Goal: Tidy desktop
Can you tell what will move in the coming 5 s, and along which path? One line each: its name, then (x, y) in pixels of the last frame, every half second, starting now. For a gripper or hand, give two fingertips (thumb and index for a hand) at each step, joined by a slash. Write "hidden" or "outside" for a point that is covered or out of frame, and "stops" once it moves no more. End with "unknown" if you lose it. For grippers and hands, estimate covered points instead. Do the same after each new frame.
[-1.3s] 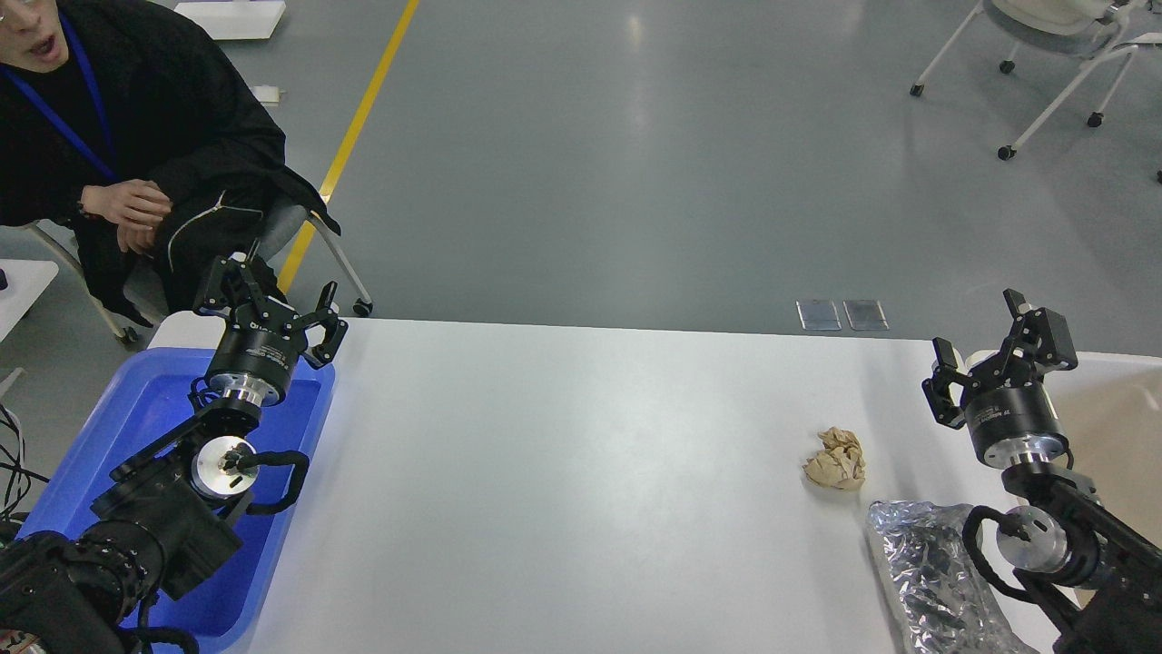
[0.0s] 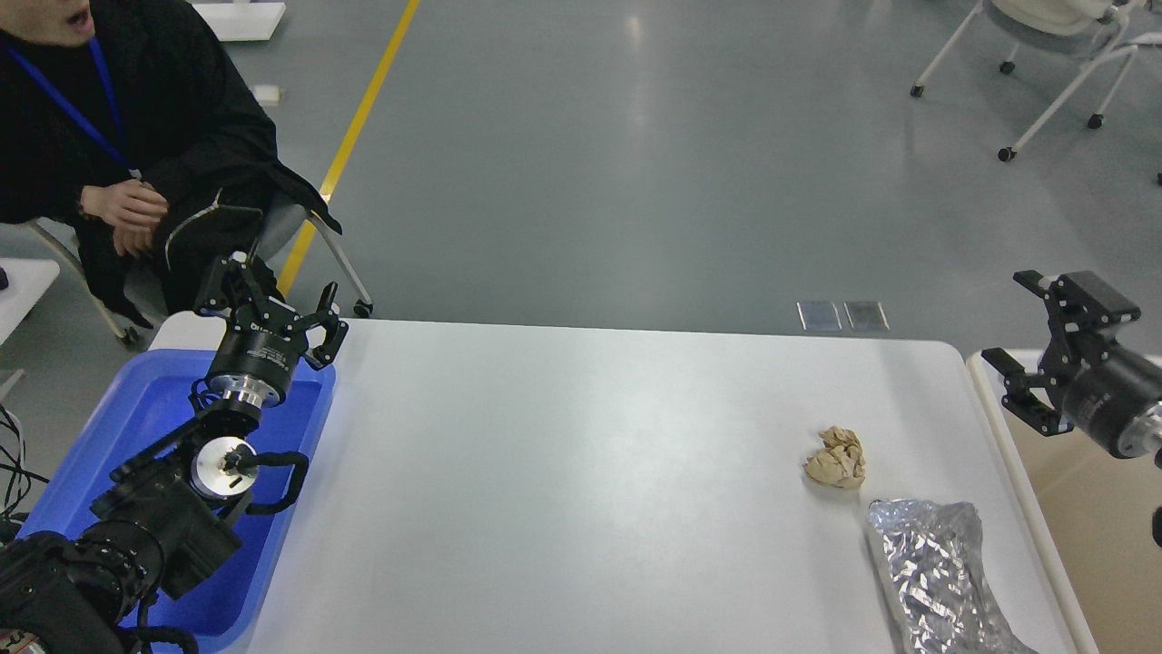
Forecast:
crumpled silver foil tray: (939, 585) (939, 585) (939, 585) (939, 585) (939, 585) (939, 585) (949, 581) (972, 567) (1046, 483) (1067, 381) (1126, 340)
hand on the left: (151, 184)/(169, 205) (175, 170)/(188, 187) (211, 199)/(227, 218) (231, 227)/(244, 243) (237, 233)/(249, 247) (237, 231)/(249, 246) (223, 223)/(240, 243) (216, 217)/(234, 238) (229, 226)/(245, 243) stops
hand on the right: (116, 231)/(120, 254) (143, 215)/(151, 240) (162, 229)/(152, 249) (172, 251)/(158, 270) (177, 256)/(165, 277) (179, 256)/(170, 278) (163, 248)/(155, 270) (156, 242)/(150, 265) (169, 250)/(162, 272) stops
robot's right gripper: (1035, 269)/(1004, 340) (1001, 357)/(1021, 418) (993, 500)/(1057, 529) (971, 584)/(1039, 589) (951, 588)/(1017, 586) (952, 586)/(988, 584) (974, 583)/(974, 583) (995, 559)/(995, 559) (1064, 477)/(1064, 477) (1089, 363)/(1089, 363) (1151, 323)/(1151, 323)

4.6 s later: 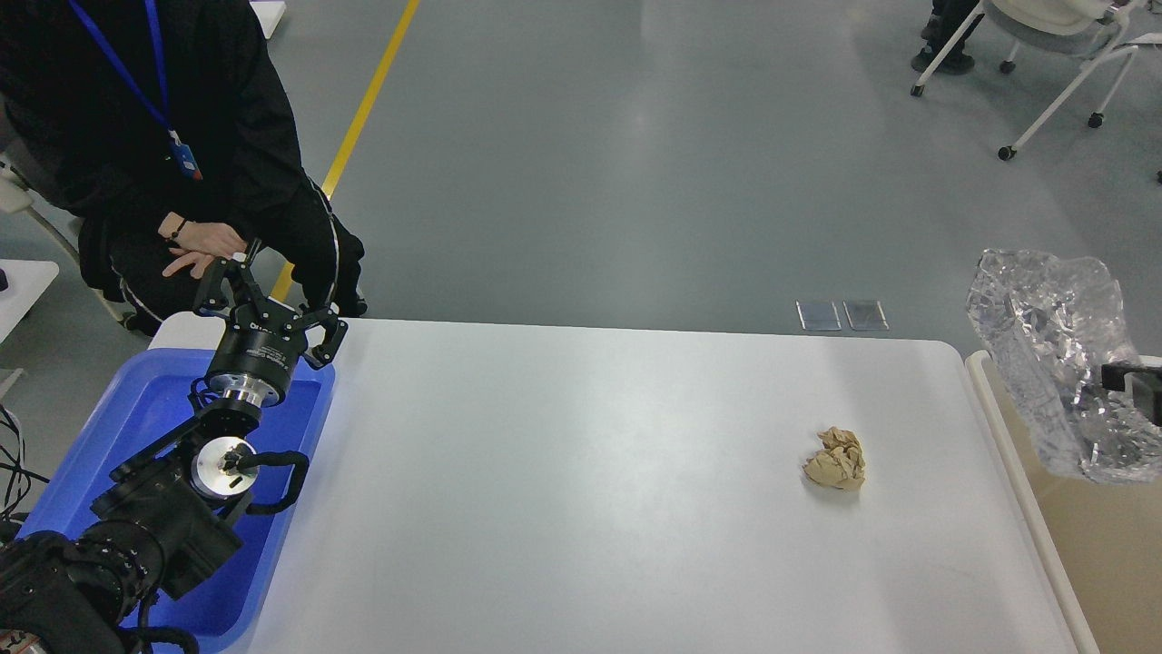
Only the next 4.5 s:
crumpled silver foil tray: (1069, 367) (1135, 336) hidden (1160, 463) (1160, 479) (1155, 491) hidden hidden hidden hidden
robot's right gripper: (1090, 358)/(1090, 358) outside outside outside outside outside outside outside outside (1050, 213)/(980, 267)

